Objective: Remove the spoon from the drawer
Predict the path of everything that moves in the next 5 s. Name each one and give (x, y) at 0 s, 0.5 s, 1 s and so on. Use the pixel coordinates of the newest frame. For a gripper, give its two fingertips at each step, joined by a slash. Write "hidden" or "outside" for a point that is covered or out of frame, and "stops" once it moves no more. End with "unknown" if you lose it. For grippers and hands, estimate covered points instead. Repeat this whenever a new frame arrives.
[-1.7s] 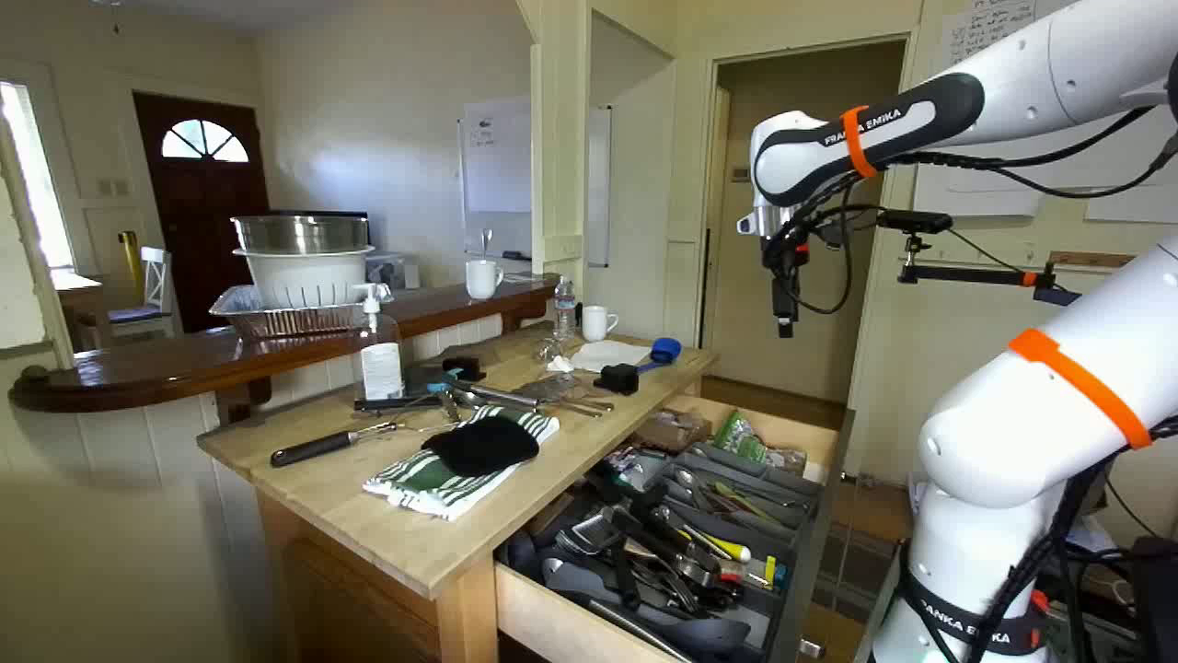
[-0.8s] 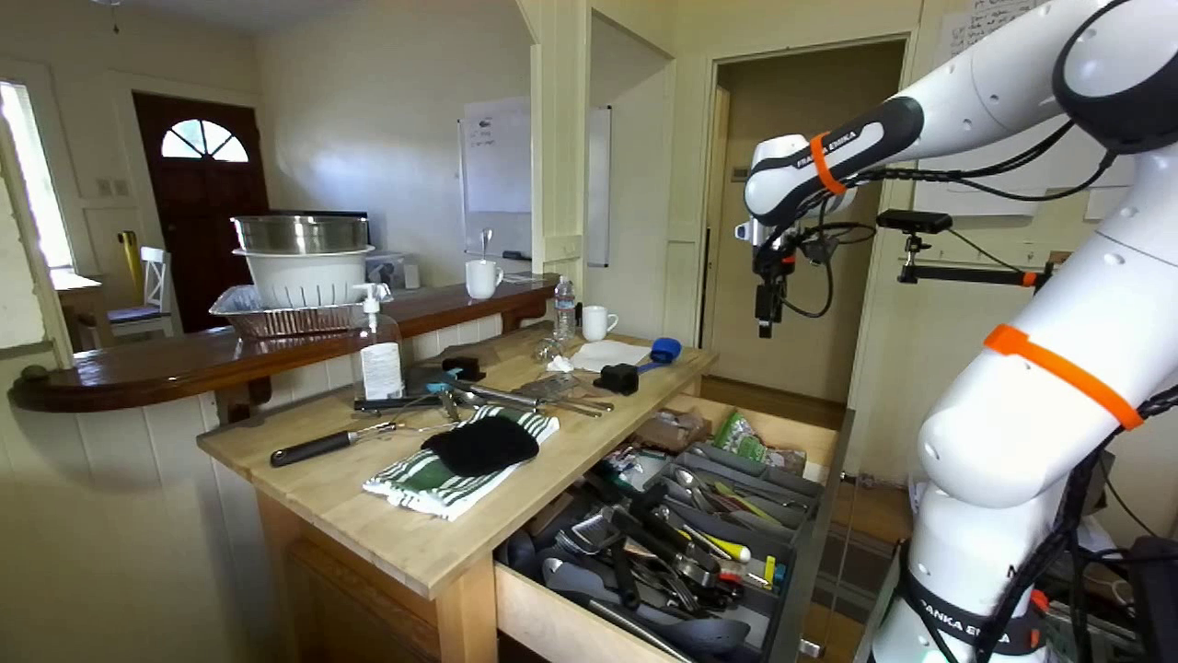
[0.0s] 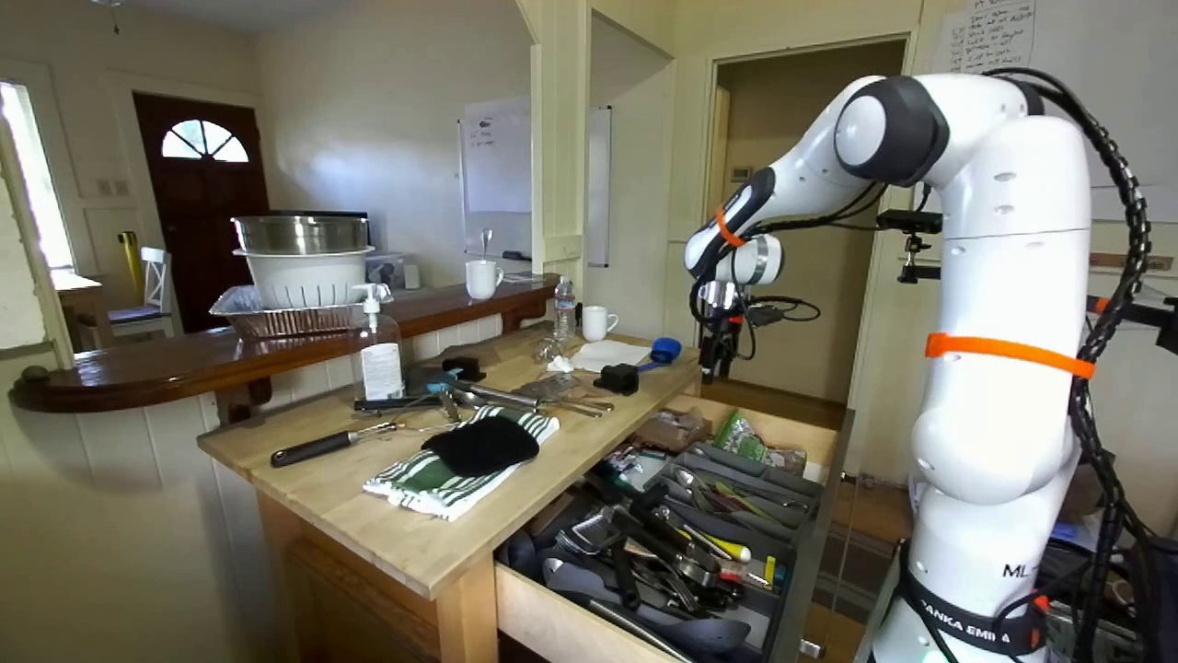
gripper: (722, 379)/(708, 387) (723, 411)/(704, 417) (721, 414)/(702, 419) (728, 435)/(707, 443) (722, 448)/(709, 455) (718, 451)/(704, 459) (712, 456)/(703, 462) (718, 459)/(709, 464) (730, 461)/(721, 465) stops

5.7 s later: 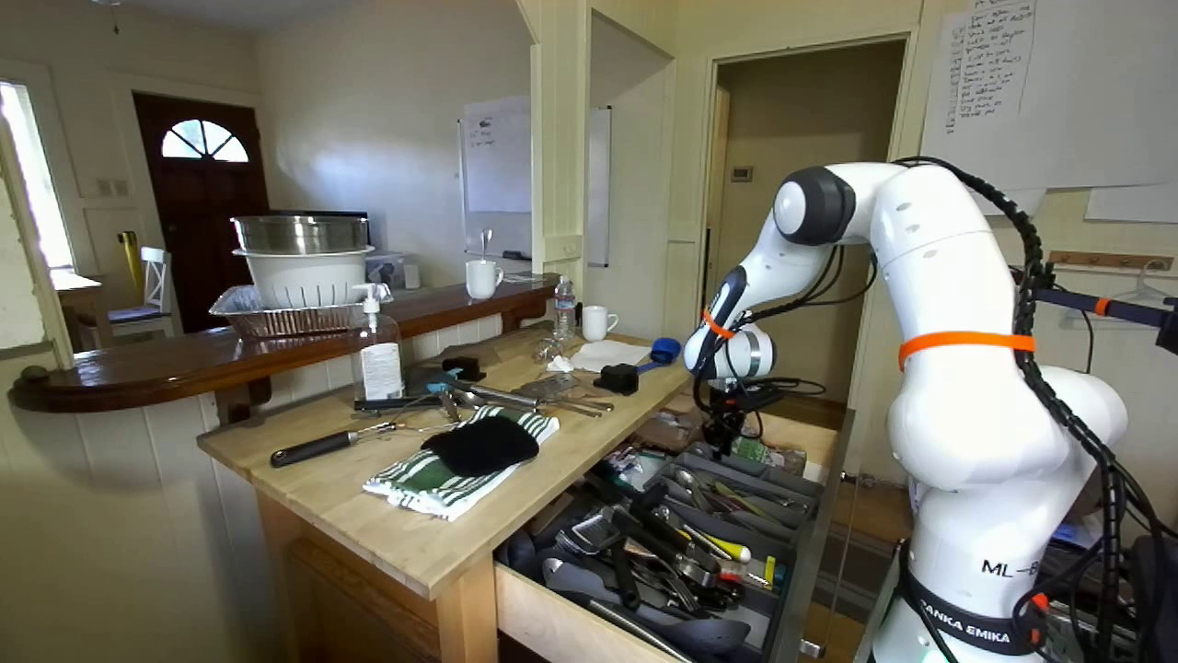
large metal spoon: (729, 466) (729, 466) (729, 466) (729, 466) (729, 466) (728, 464) (727, 462) (732, 459) (737, 456) (741, 450) (736, 406)
gripper: (725, 456)/(717, 460) (721, 459)/(713, 464) (720, 466)/(714, 470) (720, 467)/(716, 469) (719, 466)/(716, 468) (719, 465)/(717, 467) (718, 464)/(717, 465) (719, 462)/(718, 464) (726, 460)/(724, 462) (736, 453)/(734, 454) (732, 415)/(731, 417)

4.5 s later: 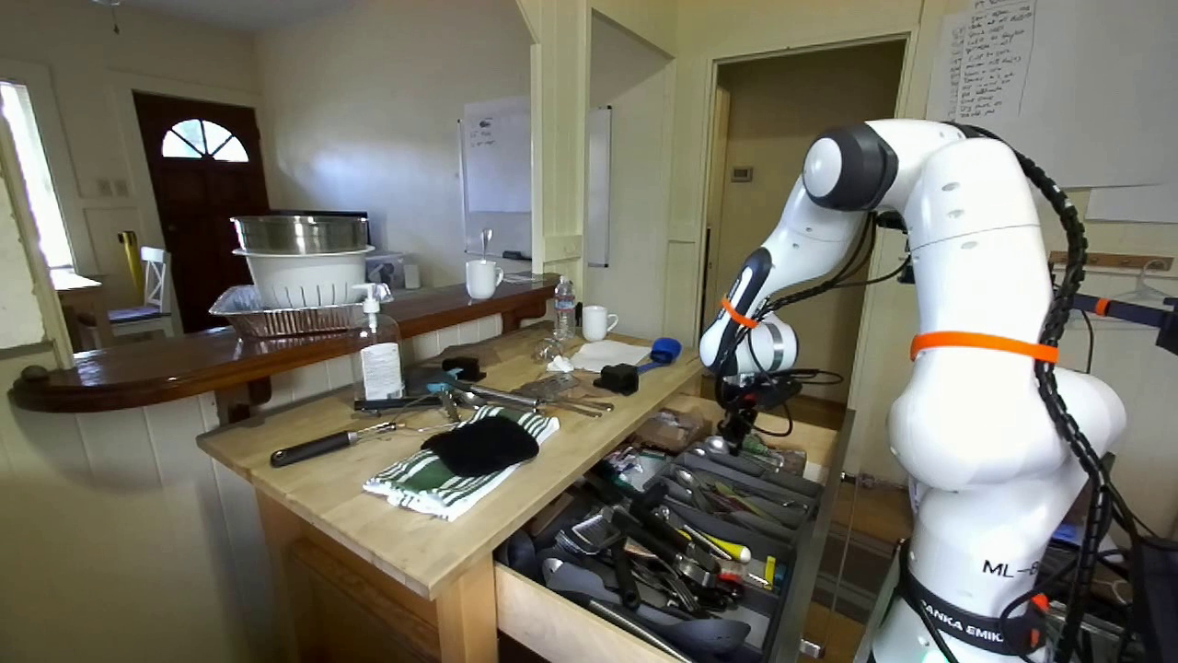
large metal spoon: (742, 453) (736, 409) (730, 373) (706, 347) (650, 321) (612, 322) (598, 343) (583, 362) (579, 374) (580, 378) (579, 383)
gripper: (736, 455)/(734, 456) (733, 419)/(732, 420) (717, 360)/(717, 362) (714, 357)/(714, 358) (641, 307)/(641, 308) (607, 328)/(607, 328) (593, 346)/(593, 346) (577, 366)/(576, 366) (579, 381)/(577, 381) stops

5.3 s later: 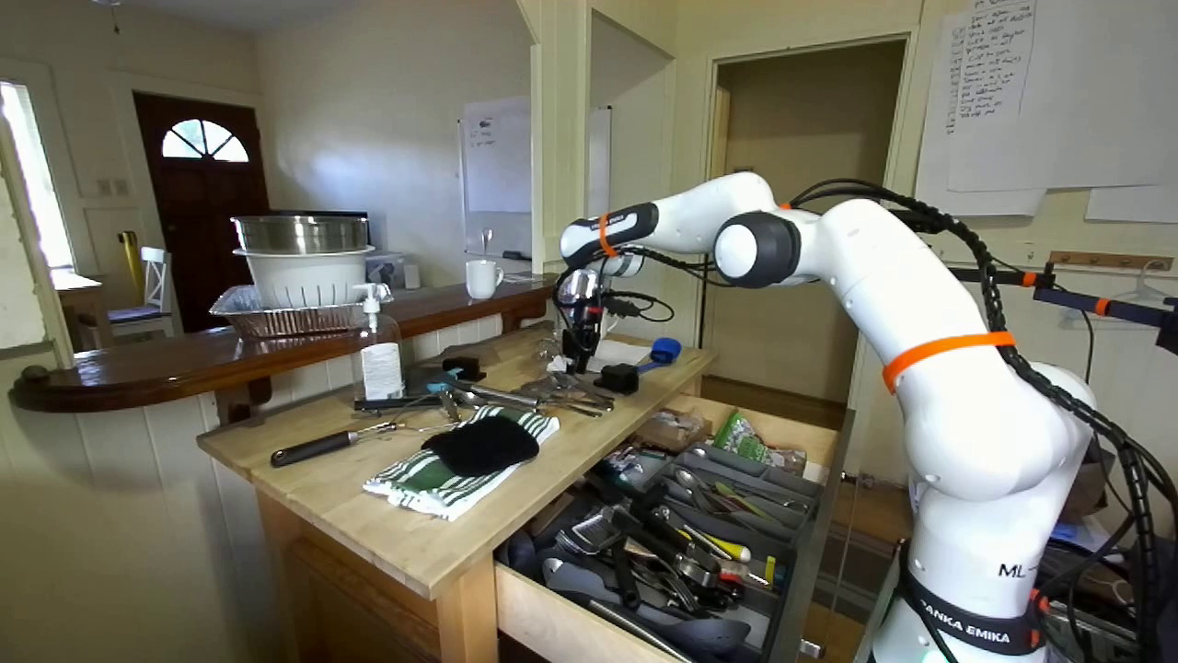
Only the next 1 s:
gripper: (581, 376)/(571, 377) (605, 343)/(591, 351) (636, 300)/(622, 316)

